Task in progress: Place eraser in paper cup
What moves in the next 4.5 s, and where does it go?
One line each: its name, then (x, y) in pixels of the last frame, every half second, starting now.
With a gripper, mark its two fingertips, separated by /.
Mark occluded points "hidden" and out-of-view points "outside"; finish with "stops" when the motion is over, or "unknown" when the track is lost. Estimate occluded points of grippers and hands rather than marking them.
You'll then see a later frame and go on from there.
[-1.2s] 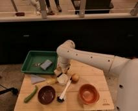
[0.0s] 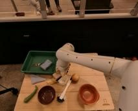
wooden eraser with black felt: (57, 76) (56, 77) (55, 78) (57, 79) (59, 80) (59, 80) (60, 80) (61, 80) (61, 80) (62, 80)
robot's right gripper: (61, 76)/(60, 75) (60, 76)/(59, 75) (58, 77)/(57, 76) (60, 78)/(59, 77) (61, 80)/(60, 79) (61, 79)/(60, 79) (62, 79)/(61, 79) (66, 80)/(58, 78) (70, 80)/(55, 76) (70, 80)/(55, 76)

